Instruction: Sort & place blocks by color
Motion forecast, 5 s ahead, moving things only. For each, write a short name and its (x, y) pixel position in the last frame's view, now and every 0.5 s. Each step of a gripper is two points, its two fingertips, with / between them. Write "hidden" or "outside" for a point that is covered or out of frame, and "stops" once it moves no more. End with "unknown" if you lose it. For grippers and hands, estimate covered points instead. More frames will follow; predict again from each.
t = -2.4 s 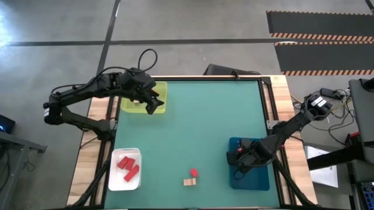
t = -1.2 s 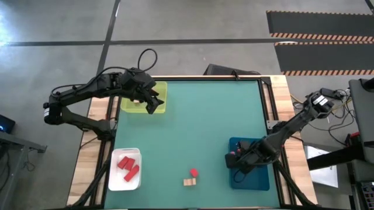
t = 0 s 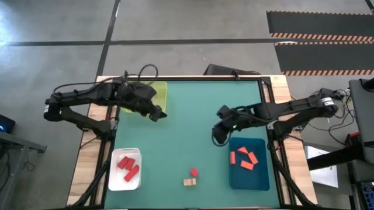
robot's left gripper: (160, 111)/(166, 115) (166, 153)/(171, 159) (172, 175)/(176, 184) (189, 162)/(193, 171) (193, 160)/(196, 170) (193, 163)/(197, 172) (192, 166)/(196, 175) (192, 166)/(196, 175) (192, 166)/(195, 172) (189, 163)/(192, 169) (173, 158)/(176, 164)
robot's right gripper: (212, 130)/(214, 127) (218, 125)/(219, 123) (218, 126)/(219, 124) (218, 126)/(219, 124) (218, 125)/(219, 123) (218, 125)/(219, 123) (218, 125)/(219, 123) (218, 124)/(219, 122) (217, 126)/(218, 124) stops

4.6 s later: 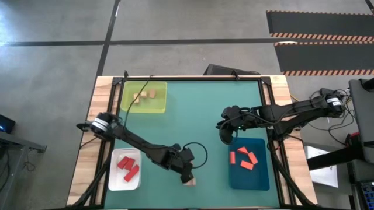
small red block: hidden hidden hidden (129, 164) (130, 167) (126, 171) (122, 174) stops
robot's left gripper: (188, 162)/(190, 168) (166, 157)/(169, 163) (135, 164)/(138, 169) (114, 166)/(117, 172) (119, 173)/(121, 178) (118, 174)/(120, 180) (119, 174)/(121, 180) (119, 173)/(122, 181) (123, 175)/(125, 182) (139, 161)/(139, 169) (154, 154)/(154, 162)
robot's right gripper: (216, 127)/(217, 125) (216, 127)/(217, 125) (215, 125)/(216, 124) (214, 124)/(215, 123) (214, 123)/(216, 122) (214, 122)/(216, 121) (214, 122)/(216, 121) (214, 123)/(215, 122) (209, 135)/(210, 134) (201, 149)/(203, 147) (199, 166)/(199, 163)

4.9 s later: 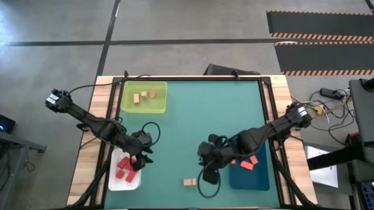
natural wooden block: (189, 182) (189, 182) (189, 182) (189, 182) (189, 182) (189, 181) (188, 177) (187, 159) (180, 155) (182, 156) (187, 149)
robot's left gripper: (151, 153)/(152, 161) (157, 156)/(157, 163) (157, 157)/(157, 165) (157, 157)/(157, 165) (157, 157)/(157, 165) (157, 157)/(157, 165) (160, 158)/(159, 166) (169, 153)/(166, 163) (175, 144)/(172, 154) stops
robot's right gripper: (199, 162)/(200, 159) (197, 184)/(197, 181) (193, 190)/(194, 183) (193, 188)/(194, 176) (193, 185)/(194, 176) (193, 185)/(193, 180) (192, 183)/(193, 178) (190, 163)/(192, 158) (181, 158)/(183, 151) (182, 162)/(184, 155) (187, 152)/(188, 146)

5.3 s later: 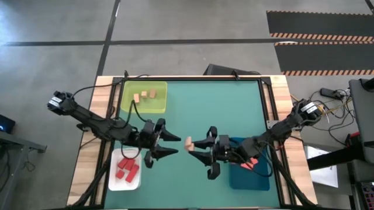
natural wooden block: (189, 144) (189, 142) (189, 140) (189, 139) (189, 138) (180, 132) (167, 123) hidden hidden (154, 101) (154, 101)
robot's left gripper: (180, 140)/(177, 150) (186, 138)/(184, 148) (188, 135)/(187, 145) (188, 136)/(187, 142) (188, 136)/(187, 142) (186, 135)/(185, 140) (165, 123)/(168, 126) (149, 107)/(153, 110) (150, 96)/(152, 100) (151, 99)/(152, 103) (152, 98)/(154, 102)
robot's right gripper: (189, 150)/(189, 143) (189, 148)/(189, 141) (188, 146)/(189, 140) (188, 145)/(189, 139) (187, 147)/(188, 140) (189, 151)/(191, 142) (201, 152)/(203, 145) (201, 151)/(203, 144) (201, 150)/(203, 143) stops

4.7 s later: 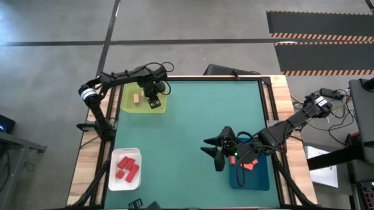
robot's left gripper: (152, 99)/(153, 103) (152, 98)/(154, 102) (152, 95)/(154, 100) (150, 92)/(154, 99) (160, 95)/(162, 105) (150, 122)/(150, 123) (144, 130)/(144, 130) (147, 129)/(147, 129) stops
robot's right gripper: (201, 147)/(204, 141) (201, 147)/(204, 141) (201, 147)/(204, 141) (201, 148)/(204, 141) (194, 133)/(197, 126) (194, 107)/(196, 100) (213, 94)/(216, 88) (235, 98)/(238, 92) (242, 107)/(243, 100) (234, 113)/(236, 107) (233, 116)/(235, 110)

